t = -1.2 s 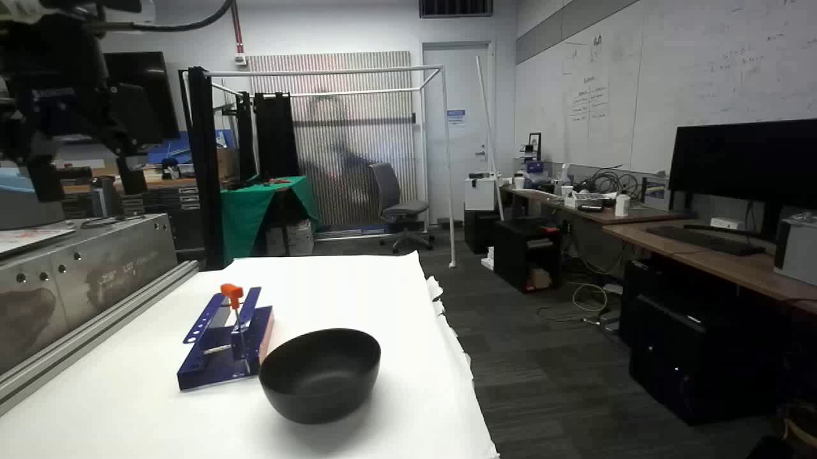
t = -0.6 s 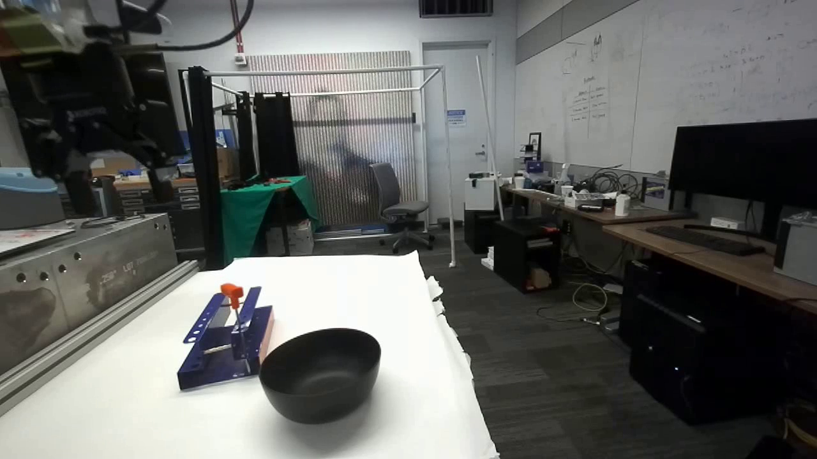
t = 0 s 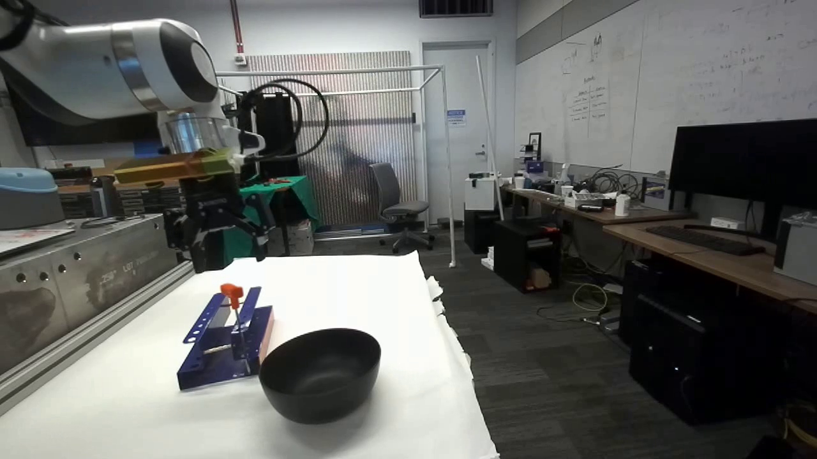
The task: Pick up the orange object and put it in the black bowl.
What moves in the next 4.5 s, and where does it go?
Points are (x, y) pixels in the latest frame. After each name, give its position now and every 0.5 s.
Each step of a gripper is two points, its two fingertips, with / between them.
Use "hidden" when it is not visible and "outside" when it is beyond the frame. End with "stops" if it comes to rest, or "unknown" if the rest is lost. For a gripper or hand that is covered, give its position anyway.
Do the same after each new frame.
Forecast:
orange T-handle hex key: (236, 320) (236, 320) (236, 320) (236, 320) (236, 320) (241, 317) (256, 307) (271, 297) (286, 304) (301, 337)
gripper: (260, 261)/(205, 272) (272, 278)/(220, 287) (271, 280)/(211, 289) (263, 289)/(204, 297) (252, 306)/(215, 312) (240, 307)/(228, 309) (229, 271)/(217, 273) (252, 238)/(241, 242) (294, 310)/(285, 315) (303, 344)/(279, 358)

